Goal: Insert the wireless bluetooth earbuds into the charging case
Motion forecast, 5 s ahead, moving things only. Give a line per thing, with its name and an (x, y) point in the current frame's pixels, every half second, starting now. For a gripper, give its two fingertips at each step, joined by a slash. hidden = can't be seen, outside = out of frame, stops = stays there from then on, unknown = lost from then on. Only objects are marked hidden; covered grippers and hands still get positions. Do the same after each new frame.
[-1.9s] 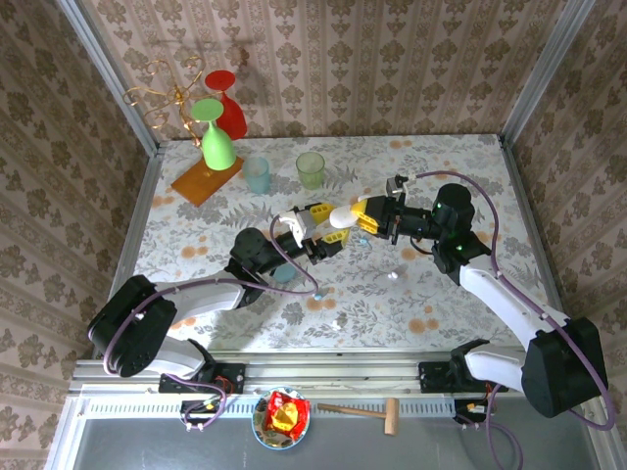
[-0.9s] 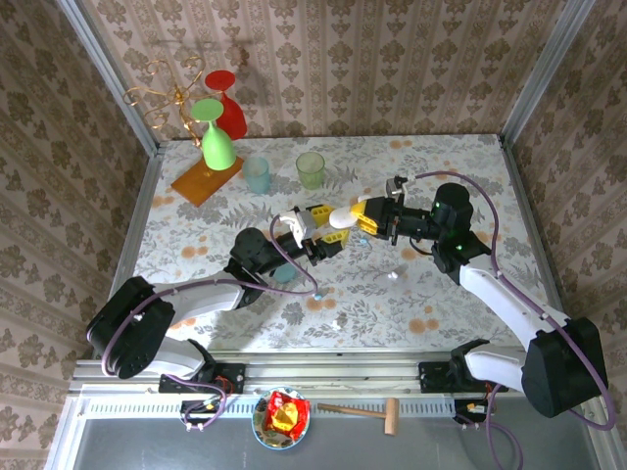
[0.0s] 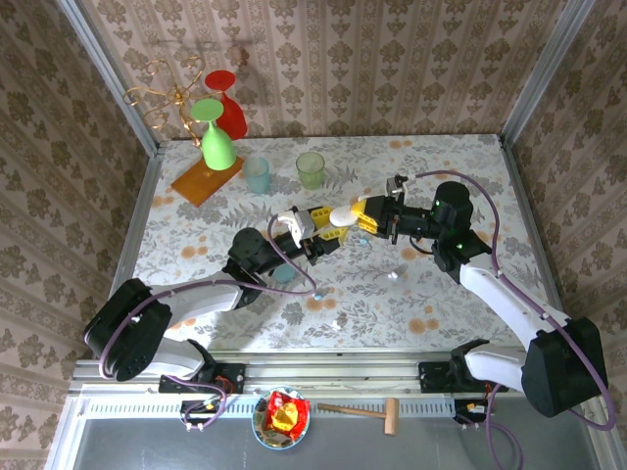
white oval charging case: (344, 217) (331, 207) (326, 213) (326, 213) (328, 215) (329, 216) (330, 217) stops
robot's left gripper: (339, 214)/(346, 227) (327, 206)/(334, 217) (322, 214)/(327, 224) (323, 215)/(328, 225) (323, 216)/(328, 226) (324, 219)/(329, 229) (326, 219)/(330, 229) stops
robot's right gripper: (352, 211)/(352, 215) (350, 206)/(357, 220) (337, 223)/(353, 220) (337, 222)/(354, 219) (337, 216)/(356, 213) (341, 221)/(360, 208) (341, 223)/(361, 203) (342, 213)/(364, 195) (339, 224)/(357, 201) (336, 228)/(356, 203) (337, 222)/(358, 199)

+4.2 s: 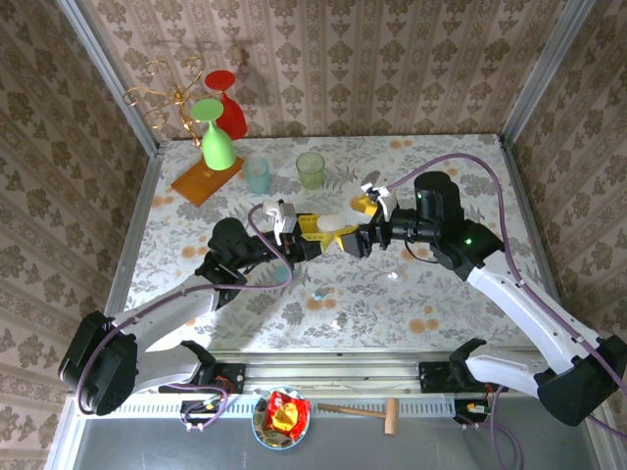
white oval charging case: (331, 224) (331, 223) (331, 221) (329, 217) (321, 211) (316, 211) (316, 214) stops
robot's left gripper: (328, 224)/(331, 235) (327, 223)/(330, 233) (328, 223)/(331, 233) (329, 226)/(332, 236) (317, 213)/(321, 223) (313, 215)/(317, 225) (313, 218)/(317, 229) stops
robot's right gripper: (336, 233)/(352, 207) (337, 227)/(357, 202) (337, 217)/(359, 195) (340, 212)/(364, 191) (380, 208)/(411, 199) (391, 255)/(413, 262) (388, 271)/(402, 279) (385, 268)/(396, 274) (381, 261)/(392, 266) (392, 258)/(407, 261) (386, 265)/(395, 263)

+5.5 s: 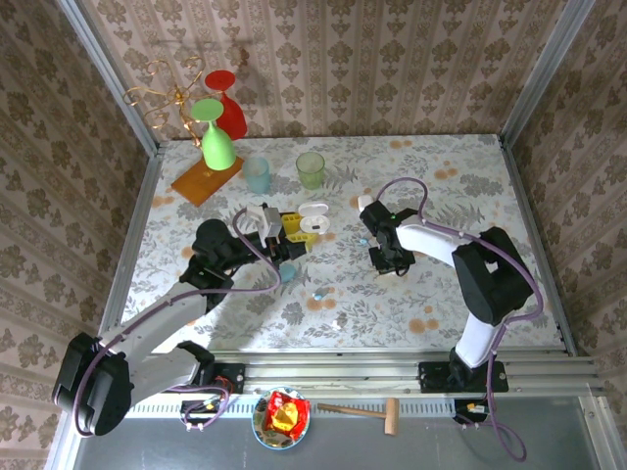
white earbud: (388, 271) (388, 271) (368, 253) (348, 234) (328, 215) (328, 218) stops
robot's right gripper: (387, 269)/(393, 267) (387, 267)/(392, 266) (377, 233)/(381, 233) (352, 216)/(354, 215) (335, 214)/(337, 213) (334, 214)/(335, 215) (332, 212)/(334, 213) (331, 214)/(333, 215) stops

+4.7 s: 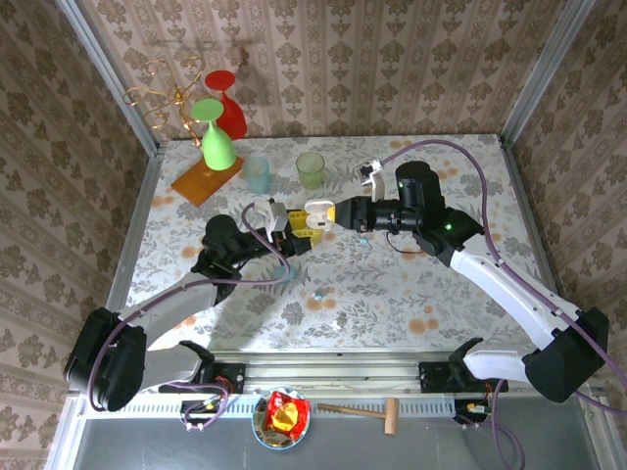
white oval charging case: (319, 215) (320, 215) (320, 216) (308, 209) (296, 201) (286, 196) (284, 200) (283, 203) (283, 203) (284, 203) (288, 204)
white earbud: (325, 222) (325, 222) (325, 222) (314, 214) (302, 206) (293, 201) (291, 204) (290, 208) stops
robot's left gripper: (316, 220)/(320, 230) (317, 219)/(320, 229) (317, 220)/(320, 230) (316, 219)/(320, 230) (301, 210)/(306, 220) (283, 201)/(289, 209) (280, 206)/(287, 213) stops
robot's right gripper: (329, 213)/(332, 212) (327, 214)/(331, 214) (327, 216)/(333, 216) (326, 217)/(336, 216) (353, 221)/(370, 217) (351, 285)/(369, 287) (333, 313)/(347, 313) (334, 322)/(343, 321) (332, 321)/(338, 320) (332, 320)/(337, 320) (330, 300)/(334, 300)

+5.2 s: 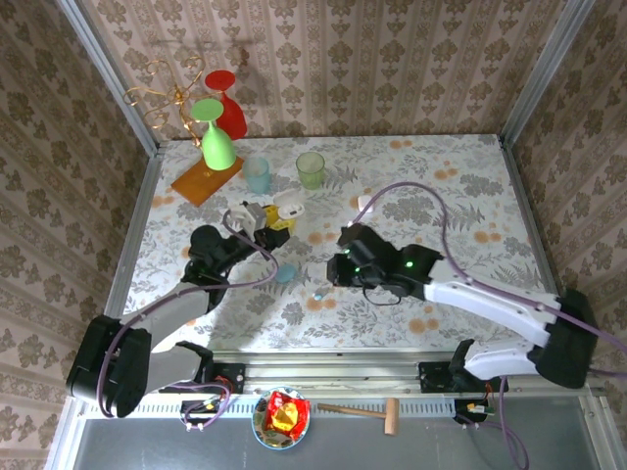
white oval charging case: (290, 205) (307, 213) (317, 218) (320, 217) (320, 217) (319, 220) (317, 224) (316, 222) (317, 215) (318, 215) (325, 215)
white earbud: (296, 211) hidden hidden hidden hidden hidden (323, 227) hidden hidden hidden hidden
robot's left gripper: (286, 211)/(293, 219) (307, 221)/(313, 231) (315, 222)/(321, 232) (317, 220)/(323, 230) (318, 219)/(324, 229) (317, 218)/(323, 228) (315, 224)/(320, 235) (311, 219)/(316, 230) (312, 213)/(317, 224) (315, 214)/(320, 224) (310, 205)/(323, 229)
robot's right gripper: (330, 271)/(334, 271) (325, 223)/(328, 222) (313, 221)/(316, 221) (312, 220)/(315, 220) (311, 219)/(319, 218) (315, 216)/(332, 214) (326, 192)/(348, 193) (327, 218)/(349, 218) (322, 215)/(334, 227) (316, 213)/(319, 220) (324, 215)/(327, 221)

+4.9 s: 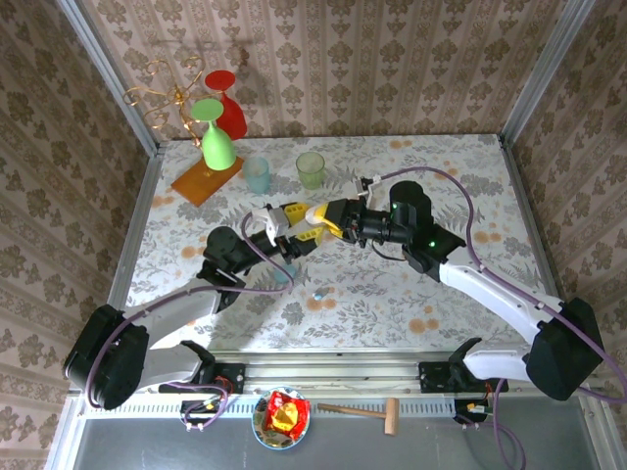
white oval charging case: (318, 215) (351, 212) (389, 211) (400, 209) (418, 216) hidden hidden hidden hidden hidden (424, 215)
light blue charging case: (284, 273) (284, 273) (284, 273) (284, 273) (284, 273) hidden hidden (288, 269) (296, 256) (316, 247) (318, 247)
robot's left gripper: (313, 210)/(322, 227) (301, 210)/(321, 243) (299, 220)/(320, 251) (296, 222)/(318, 251) (274, 232)/(301, 253) (270, 248)/(295, 271) (271, 261)/(288, 282) (278, 269)/(286, 281) (289, 252)/(297, 264) (310, 243)/(316, 256) (312, 244)/(318, 258)
robot's right gripper: (318, 214)/(321, 219) (349, 211)/(353, 217) (387, 207)/(392, 213) (398, 205)/(402, 210) (413, 203)/(431, 220) (401, 214)/(424, 227) (403, 219)/(426, 232) (404, 218)/(427, 232) (390, 224)/(408, 239) (334, 249)/(348, 261) (319, 249)/(328, 258)

